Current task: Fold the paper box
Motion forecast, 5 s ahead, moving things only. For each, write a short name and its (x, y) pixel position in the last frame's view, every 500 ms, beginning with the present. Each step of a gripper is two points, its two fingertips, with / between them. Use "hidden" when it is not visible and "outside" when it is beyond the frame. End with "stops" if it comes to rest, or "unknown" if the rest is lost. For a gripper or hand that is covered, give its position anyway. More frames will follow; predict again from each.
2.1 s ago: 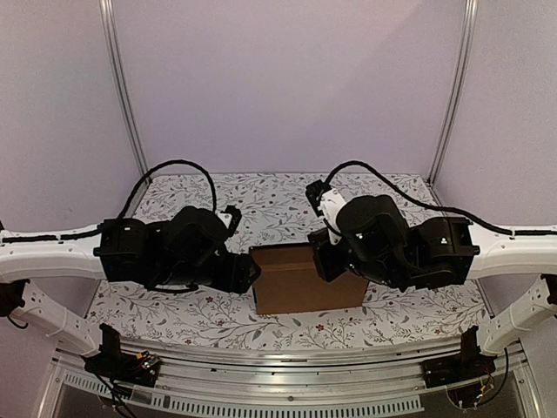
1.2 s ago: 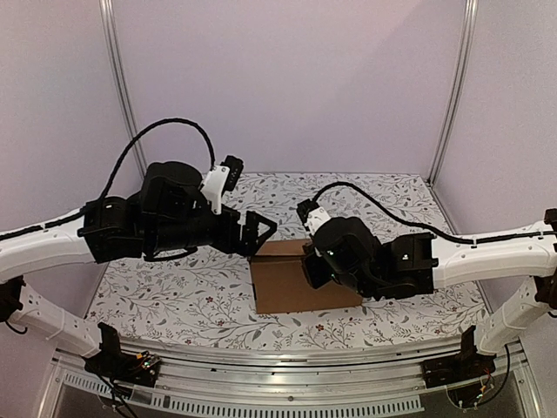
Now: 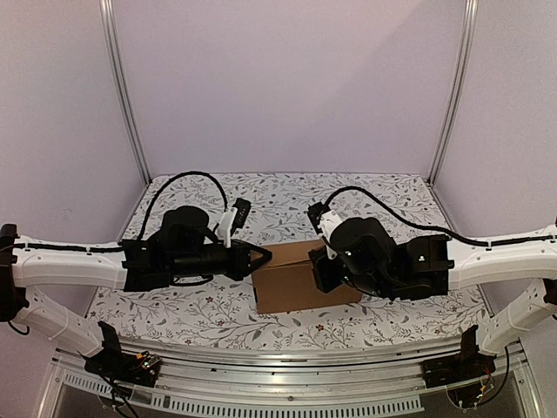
robot's left gripper: (269, 255)/(269, 255) (269, 255)/(269, 255) (269, 255)/(269, 255) (272, 254)/(272, 254) (271, 254)/(271, 254) (272, 253)/(272, 253) (273, 253)/(273, 253) (272, 252)/(273, 252) (259, 244)/(276, 249) (238, 209)/(269, 217) (260, 207)/(286, 213)
robot's right gripper: (311, 254)/(311, 254) (348, 216)/(348, 216) (362, 241)/(362, 241) (373, 248)/(373, 248) (369, 231)/(369, 231) (368, 246)/(368, 246) (341, 243)/(341, 243) (331, 248)/(332, 248) (342, 246)/(353, 240) (361, 256)/(387, 243) (362, 303)/(385, 296)

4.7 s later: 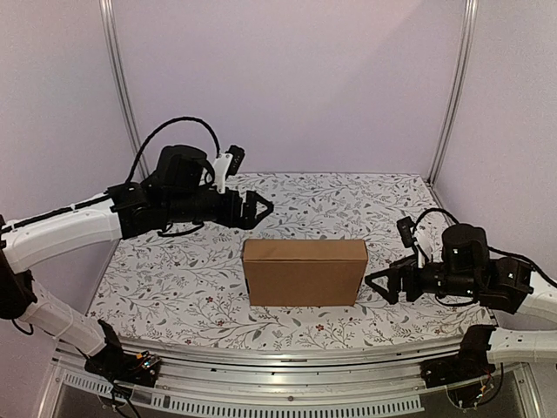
brown cardboard box: (304, 273) (304, 273) (304, 273) (294, 269) (283, 264) (278, 262) (286, 263) (299, 270) (301, 276) (293, 280) (288, 283)
robot's left gripper: (242, 202)/(272, 208) (268, 217)/(290, 223) (269, 230)/(280, 233) (260, 243)/(267, 245) (248, 249)/(256, 251) (252, 242)/(258, 243) (266, 246)/(270, 247) (280, 252)/(285, 253) (277, 251)/(283, 253) (258, 258)/(272, 261) (234, 262)/(245, 263)
robot's right gripper: (366, 279)/(389, 267) (351, 306)/(376, 303) (335, 293)/(360, 299) (322, 260)/(351, 271) (301, 251)/(330, 259) (312, 272)/(321, 274) (305, 280)/(305, 280) (304, 281)/(304, 281) (335, 291)/(336, 291) (354, 282)/(360, 283) (351, 281)/(352, 281)

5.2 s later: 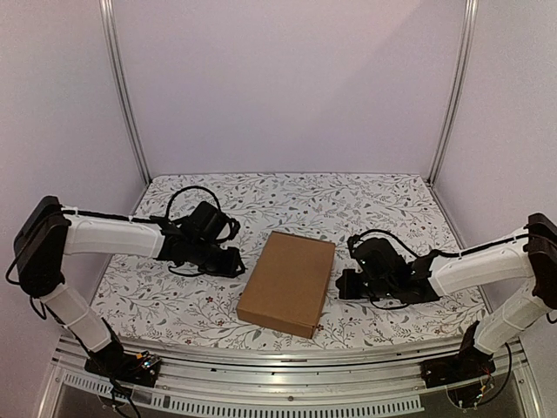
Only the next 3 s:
brown cardboard box: (288, 283) (292, 273) (295, 268) stops
robot's left gripper: (236, 269)/(243, 270) (248, 274)/(254, 274) (255, 263)/(261, 262) (232, 227)/(251, 227) (193, 182)/(223, 183) (155, 186)/(185, 192) (159, 197)/(187, 207)
robot's right gripper: (338, 282)/(338, 282) (326, 267)/(326, 267) (334, 253)/(337, 253) (350, 227)/(373, 225) (382, 194)/(418, 189) (424, 182)/(459, 183) (415, 210)/(448, 206)

